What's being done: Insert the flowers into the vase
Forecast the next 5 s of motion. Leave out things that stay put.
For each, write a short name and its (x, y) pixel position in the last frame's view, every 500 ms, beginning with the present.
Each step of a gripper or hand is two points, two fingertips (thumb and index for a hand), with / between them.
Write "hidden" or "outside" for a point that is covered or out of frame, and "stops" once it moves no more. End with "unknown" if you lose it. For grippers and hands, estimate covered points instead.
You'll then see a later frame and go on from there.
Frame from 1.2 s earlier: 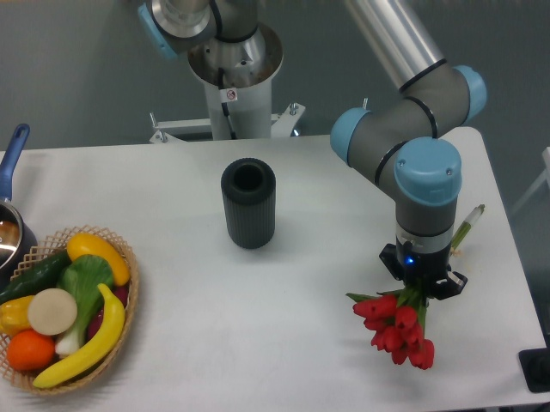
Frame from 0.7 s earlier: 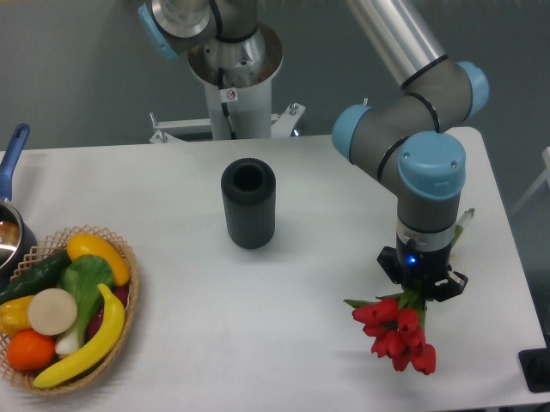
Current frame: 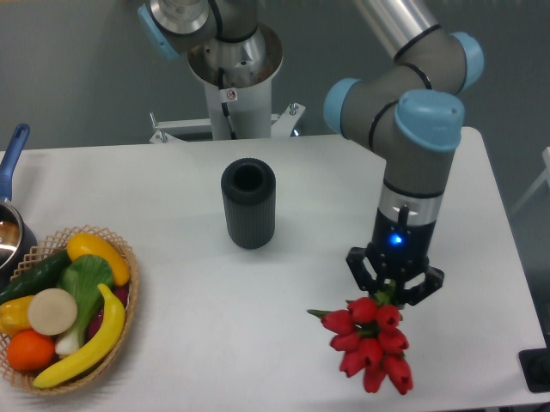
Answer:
red tulip bouquet: (376, 323) (304, 293) (268, 202) (245, 117) (243, 94) (245, 91) (247, 101) (246, 120) (238, 134) (233, 147) (233, 157)
gripper: (392, 317)/(380, 313) (317, 303)/(305, 297) (278, 206)/(266, 198) (247, 145)/(234, 135) (241, 119)/(228, 110) (249, 121)/(235, 113) (252, 127)/(239, 119) (251, 144)/(237, 136) (243, 153)/(229, 144) (240, 162)/(225, 153) (243, 174)/(226, 163)

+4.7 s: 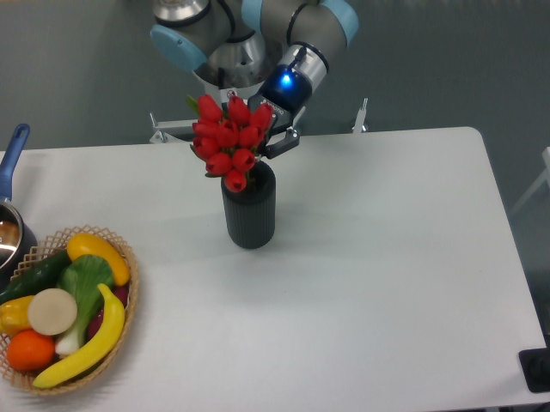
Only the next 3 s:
red tulip bouquet: (232, 152) (233, 160) (244, 156) (254, 153) (248, 169) (212, 224) (174, 280)
dark ribbed cylindrical vase: (249, 203) (249, 203) (249, 203) (250, 201) (241, 215) (211, 265) (179, 315)
human hand: outside outside (194, 374)/(203, 357) (208, 307)/(243, 291) (215, 244)/(279, 226) (188, 292)/(247, 266) (159, 340)/(213, 307)
gripper: (242, 168)/(226, 158) (247, 177)/(224, 162) (260, 180)/(220, 155) (265, 177)/(223, 151) (286, 171)/(242, 150) (296, 160)/(251, 144) (342, 148)/(297, 139)

